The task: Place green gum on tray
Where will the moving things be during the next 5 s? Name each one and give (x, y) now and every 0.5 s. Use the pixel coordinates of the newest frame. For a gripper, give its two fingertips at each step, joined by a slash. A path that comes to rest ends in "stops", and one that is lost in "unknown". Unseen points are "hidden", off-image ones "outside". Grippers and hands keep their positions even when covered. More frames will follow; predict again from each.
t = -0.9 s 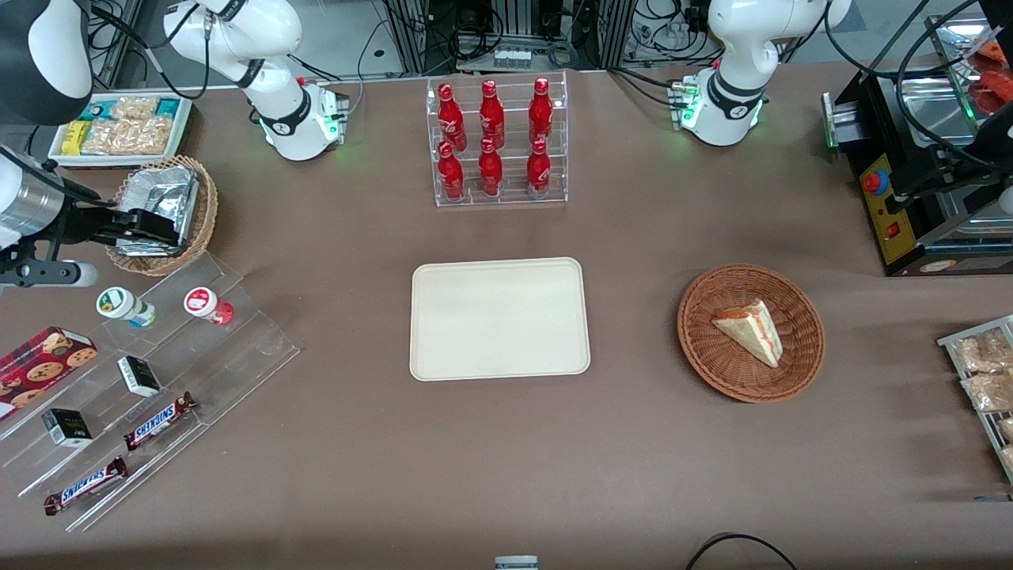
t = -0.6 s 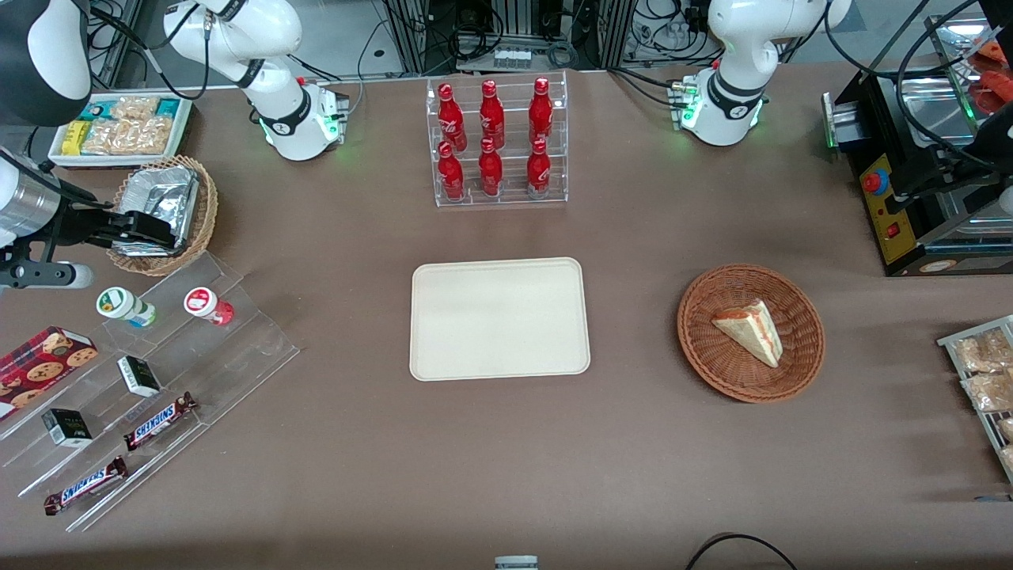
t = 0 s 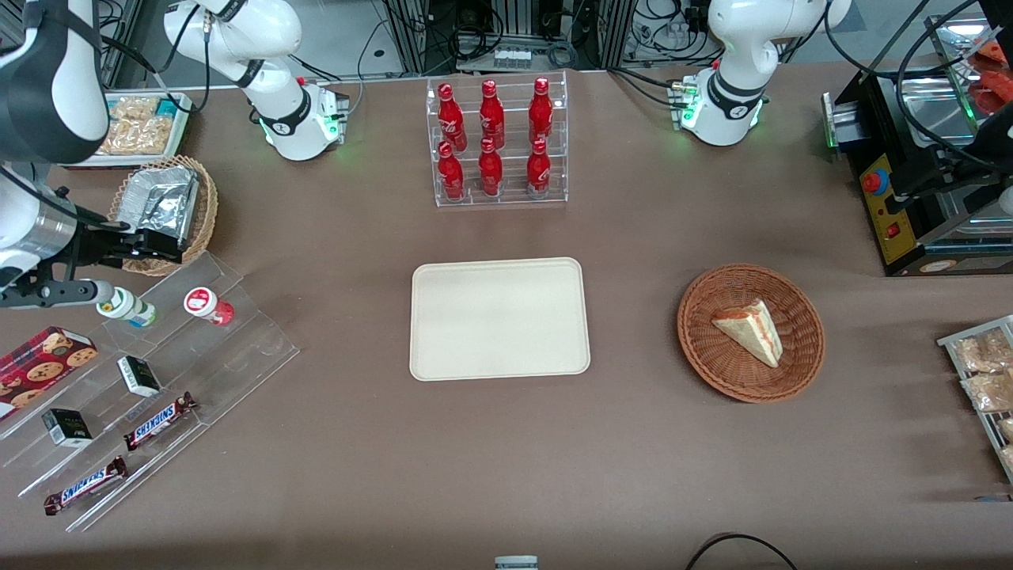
green gum canister: (125, 307) (125, 307) (125, 307) (125, 307) (125, 307) (125, 307) (127, 307) (168, 304) (196, 302) hidden hidden
gripper: (124, 264)/(178, 259) (102, 293)/(150, 265) (88, 308)/(130, 273) (87, 317)/(128, 282) (90, 323)/(131, 289) (102, 324)/(139, 292) (114, 321)/(138, 299) (131, 316)/(156, 293) (208, 310)/(234, 290) (312, 285)/(339, 271) (395, 275)/(423, 268)

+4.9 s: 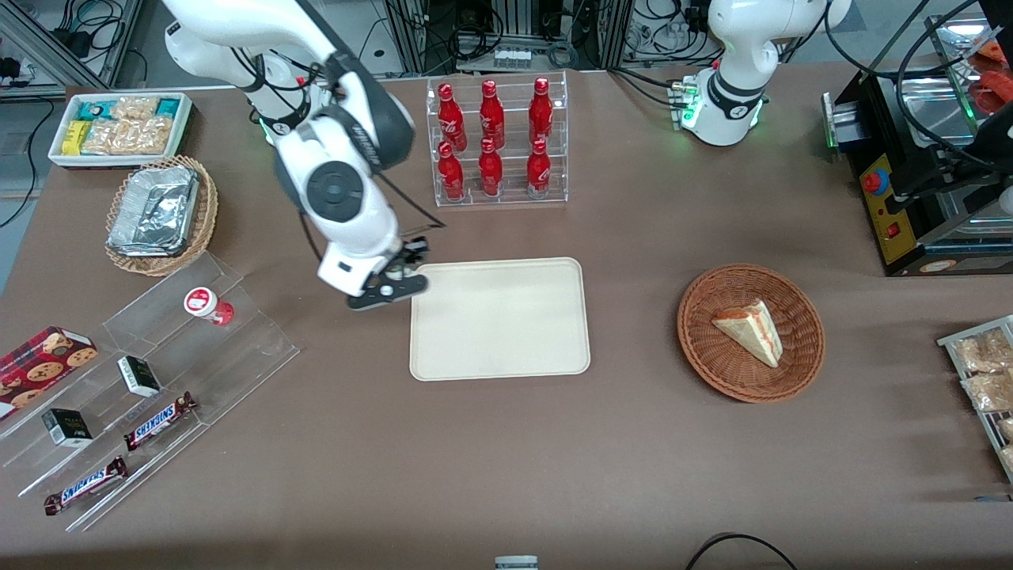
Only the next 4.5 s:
gripper: (384, 274)/(412, 267) (452, 286)/(479, 283) (476, 308)/(502, 306) (486, 313)/(511, 311) (480, 317)/(512, 314) (477, 320)/(518, 315) (456, 311)/(501, 302) (392, 307)/(439, 292) (315, 308)/(365, 292) (220, 290)/(273, 281)

